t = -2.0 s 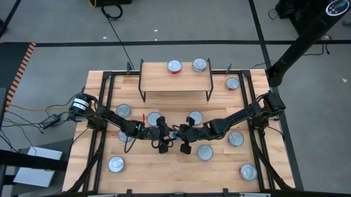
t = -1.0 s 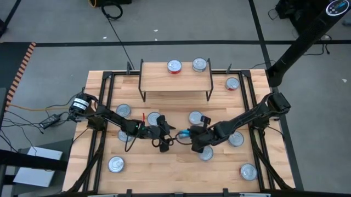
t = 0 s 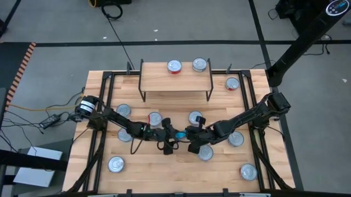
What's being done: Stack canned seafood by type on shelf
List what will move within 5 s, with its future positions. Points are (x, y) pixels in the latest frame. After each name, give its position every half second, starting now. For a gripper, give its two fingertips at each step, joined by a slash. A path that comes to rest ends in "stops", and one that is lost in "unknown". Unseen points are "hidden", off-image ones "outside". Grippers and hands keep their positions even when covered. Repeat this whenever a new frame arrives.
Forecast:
teal-labelled can: (181, 135) (180, 133) (168, 107) hidden hidden hidden hidden (153, 68) hidden hidden (154, 68)
robot's left gripper: (180, 132)/(181, 141) (178, 131)/(178, 136) (166, 107)/(167, 113) (152, 79)/(153, 84) (152, 73)/(153, 78) (156, 69)/(158, 76) (153, 70)/(154, 77) (148, 70)/(150, 78) (152, 69)/(155, 77) (154, 68)/(155, 69) (153, 67)/(153, 67)

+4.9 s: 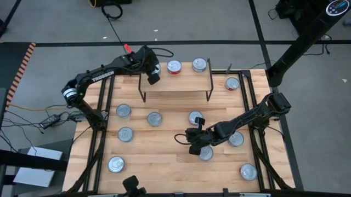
robot's left gripper: (153, 67)/(154, 67) (151, 65)/(151, 65) (148, 64)/(148, 64) (151, 60)/(151, 60) (163, 76)/(163, 76) (164, 101)/(164, 101) (163, 107)/(163, 108) (164, 111)/(164, 111) (164, 113)/(164, 114) stops
robot's right gripper: (187, 135)/(187, 135) (187, 135)/(188, 135) (188, 135)/(188, 135) (187, 136)/(187, 136) (183, 136)/(183, 136) (179, 136)/(179, 135) (178, 137)/(178, 137) (195, 145)/(196, 145) (216, 137)/(216, 137) (219, 139)/(219, 139) (222, 131)/(222, 131)

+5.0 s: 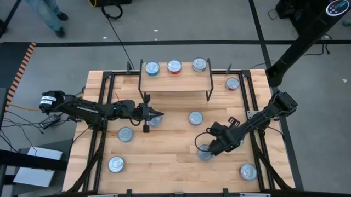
blue-labelled can: (236, 139) (236, 139) hidden hidden (239, 138) (239, 138) (239, 138) hidden (194, 135) (188, 135) (187, 133)
robot's right gripper: (222, 131)/(222, 131) (223, 136)/(224, 136) (226, 143)/(227, 141) (229, 141)/(231, 139) (229, 141)/(231, 140) (232, 140)/(233, 139) (232, 141)/(234, 139) (222, 139)/(223, 139) (199, 138)/(199, 138) (188, 136)/(188, 136) (191, 136)/(191, 136)

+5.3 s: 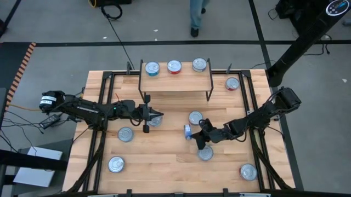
robot's right gripper: (191, 136)/(191, 136) (190, 138)/(192, 135) (189, 138)/(191, 135) (189, 139)/(191, 136) (189, 140)/(191, 136) (195, 134)/(196, 132) (193, 127)/(194, 126) (189, 123)/(189, 123) (189, 121)/(190, 119) (185, 132)/(189, 124) (187, 131)/(191, 122)

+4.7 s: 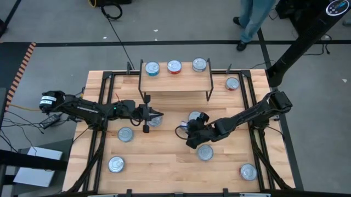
blue-labelled can: (186, 126) (186, 125) (186, 125) (188, 112) (191, 92) (194, 80) (197, 70) (199, 62) (199, 62) (199, 61) hidden
robot's right gripper: (186, 132)/(191, 123) (186, 131)/(190, 124) (187, 130)/(189, 125) (187, 126)/(189, 121) (191, 100)/(193, 94) (199, 74)/(200, 69) (199, 65)/(199, 60) (201, 68)/(201, 62) (198, 71)/(199, 63) (198, 68)/(200, 60) (193, 67)/(195, 61)

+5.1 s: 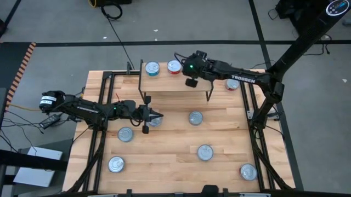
robot's right gripper: (189, 69)/(191, 65) (177, 71)/(177, 71) (179, 71)/(179, 71) (200, 82)/(200, 82) (220, 89)/(220, 89) (230, 88)/(230, 88) (233, 85)/(233, 85) (233, 87)/(233, 87) (234, 88)/(234, 88) (237, 99)/(237, 99) (238, 113)/(238, 113)

